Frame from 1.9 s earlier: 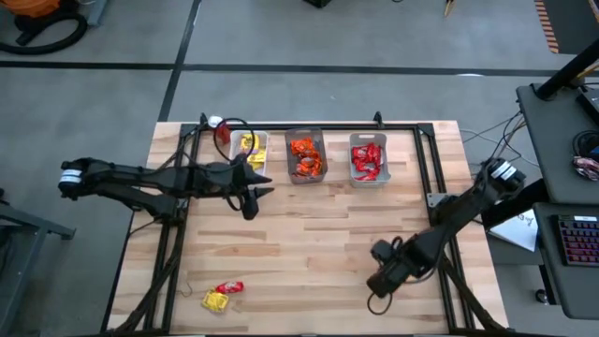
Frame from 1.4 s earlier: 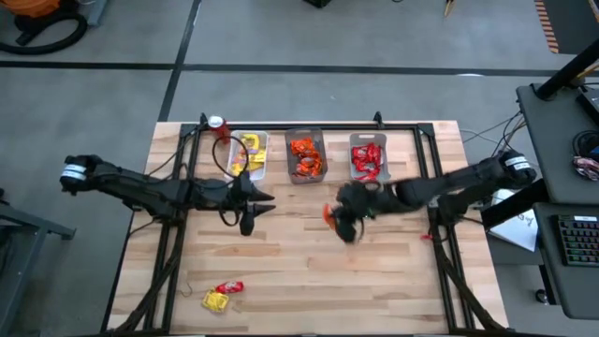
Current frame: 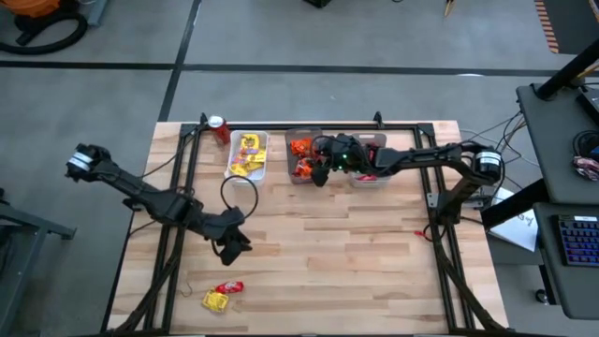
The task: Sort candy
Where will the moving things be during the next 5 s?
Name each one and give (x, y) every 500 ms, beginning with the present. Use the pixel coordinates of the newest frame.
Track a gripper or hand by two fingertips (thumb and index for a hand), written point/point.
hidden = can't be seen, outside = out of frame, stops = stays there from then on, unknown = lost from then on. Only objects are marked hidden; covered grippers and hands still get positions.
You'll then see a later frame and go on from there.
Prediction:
red candy bar: (229, 287) (229, 287) (229, 287) (229, 287) hidden hidden (242, 268) (253, 234) (264, 217) (267, 215) (268, 216)
robot's left gripper: (250, 243)/(251, 248) (248, 263)/(249, 269) (235, 278)/(235, 286) (234, 283)/(236, 293) (234, 281)/(236, 296) (234, 283)/(235, 291) (244, 271)/(245, 276) (257, 226)/(260, 232) (268, 208)/(272, 212) (272, 209)/(276, 213) (273, 209)/(276, 213)
robot's right gripper: (307, 160)/(313, 152) (309, 176)/(313, 168) (309, 180)/(313, 171) (308, 185)/(312, 176) (308, 188)/(312, 178) (309, 188)/(312, 179) (310, 203)/(311, 192) (297, 226)/(296, 214) (280, 228)/(280, 216) (269, 228)/(269, 216) (268, 223)/(268, 215)

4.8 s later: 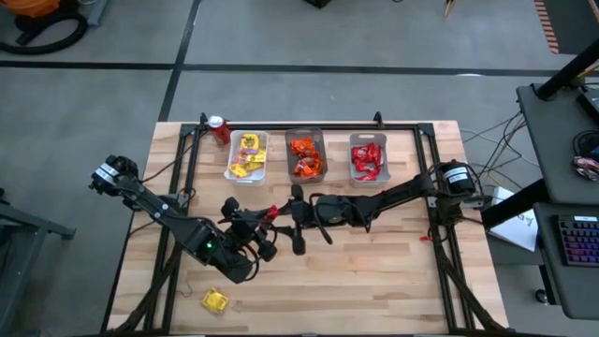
red candy bar: (268, 215) (269, 216) (271, 216) (295, 200) hidden hidden hidden hidden (361, 154) stops
robot's left gripper: (273, 209)/(276, 213) (273, 211)/(277, 215) (270, 212)/(276, 220) (262, 214)/(267, 225) (261, 216)/(265, 226) (261, 216)/(266, 226) (261, 220)/(265, 230) (247, 262)/(248, 272) (220, 283)/(225, 291) (210, 291)/(220, 302) (211, 291)/(220, 301)
robot's right gripper: (268, 227)/(268, 215) (269, 219)/(269, 218) (269, 219)/(269, 219) (284, 209)/(284, 209) (355, 155)/(355, 155) (367, 156)/(369, 154) (363, 159)/(370, 154) (353, 167)/(359, 162) (348, 177)/(354, 171) stops

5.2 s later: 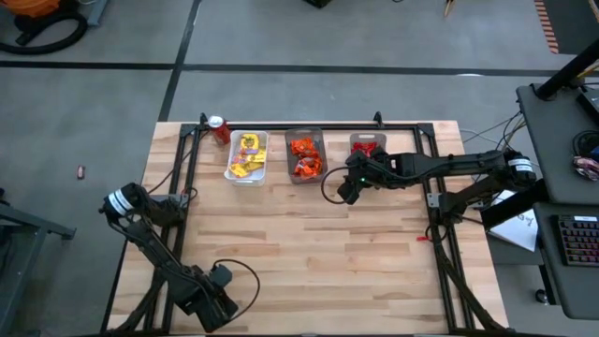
human hand: outside outside outside outside outside (84, 252)/(91, 264) (83, 145)/(87, 155) outside outside outside outside
robot's left gripper: (212, 292)/(220, 300) (214, 295)/(217, 298) (231, 283)/(232, 285) (250, 203)/(251, 205) (242, 145)/(244, 147) (241, 152)/(244, 155) (241, 152)/(247, 159) (244, 189)/(245, 198) (240, 194)/(239, 203) (235, 203)/(232, 213) (231, 207)/(227, 217)
robot's right gripper: (345, 177)/(350, 170) (345, 177)/(350, 170) (345, 177)/(350, 170) (345, 177)/(350, 170) (345, 177)/(350, 170) (345, 177)/(350, 170) (336, 184)/(340, 176) (340, 195)/(342, 187) (362, 193)/(363, 186) (372, 192)/(373, 188) (376, 193)/(376, 191)

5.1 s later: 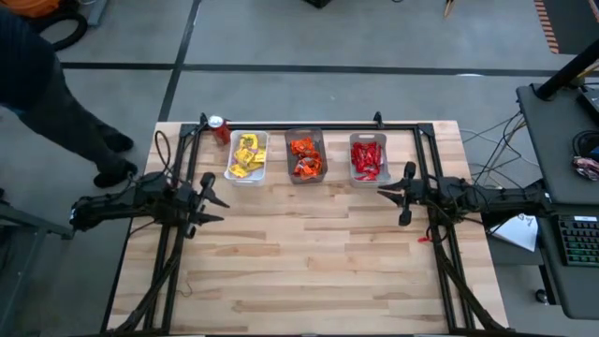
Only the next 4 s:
human hand: outside outside (92, 90)/(88, 98) (85, 178)/(80, 188) (77, 244)/(71, 256) outside outside outside outside
robot's left gripper: (229, 208)/(225, 218) (234, 217)/(234, 219) (238, 218)/(238, 219) stops
robot's right gripper: (376, 193)/(376, 191) (374, 196)/(374, 194) (374, 196)/(374, 193) (374, 196)/(374, 194) (380, 181)/(381, 179) (387, 227)/(386, 225) (391, 235)/(390, 233) stops

